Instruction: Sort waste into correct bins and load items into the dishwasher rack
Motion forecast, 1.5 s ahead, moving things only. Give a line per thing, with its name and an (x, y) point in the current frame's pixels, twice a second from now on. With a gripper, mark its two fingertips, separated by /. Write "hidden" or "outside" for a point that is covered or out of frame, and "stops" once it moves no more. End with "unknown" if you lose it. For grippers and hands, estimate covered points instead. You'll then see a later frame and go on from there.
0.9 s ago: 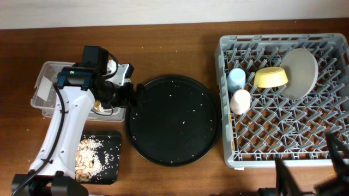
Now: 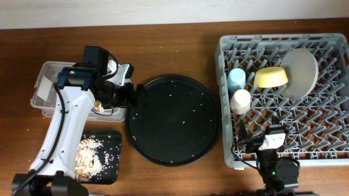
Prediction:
robot's left gripper: (126, 103)/(149, 100) (120, 106)/(145, 113) (98, 126)/(126, 128) (86, 125)/(116, 124)

